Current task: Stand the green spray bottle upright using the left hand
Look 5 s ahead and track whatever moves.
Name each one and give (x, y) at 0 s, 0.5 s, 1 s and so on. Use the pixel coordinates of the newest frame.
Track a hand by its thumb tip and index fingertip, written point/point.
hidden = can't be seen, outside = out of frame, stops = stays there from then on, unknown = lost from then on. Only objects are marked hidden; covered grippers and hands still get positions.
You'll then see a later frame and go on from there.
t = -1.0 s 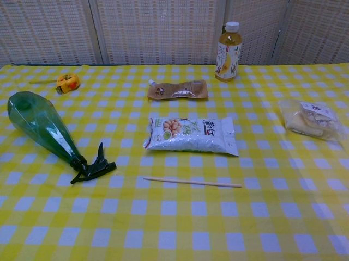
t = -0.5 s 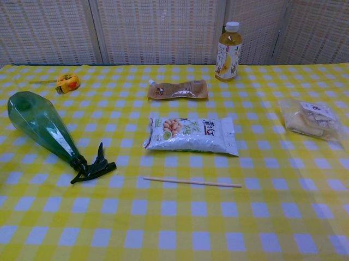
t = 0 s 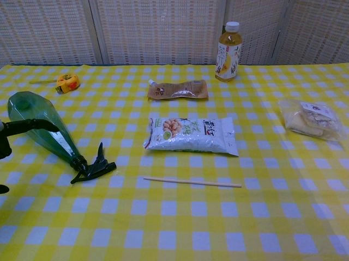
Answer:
green spray bottle: (53, 135) (53, 135) (53, 135) (54, 126) (51, 98) (37, 60) (33, 86) (27, 99) (28, 100) (39, 91) (36, 91)
left robot hand: (8, 190)/(58, 130) (46, 169)/(79, 135) (56, 166)/(81, 142) (61, 155)/(76, 136) (50, 114)/(59, 94) (14, 55)/(18, 29) (2, 80)/(8, 44) (0, 78)/(8, 54) (2, 73)/(10, 59) (10, 49)/(23, 35) outside

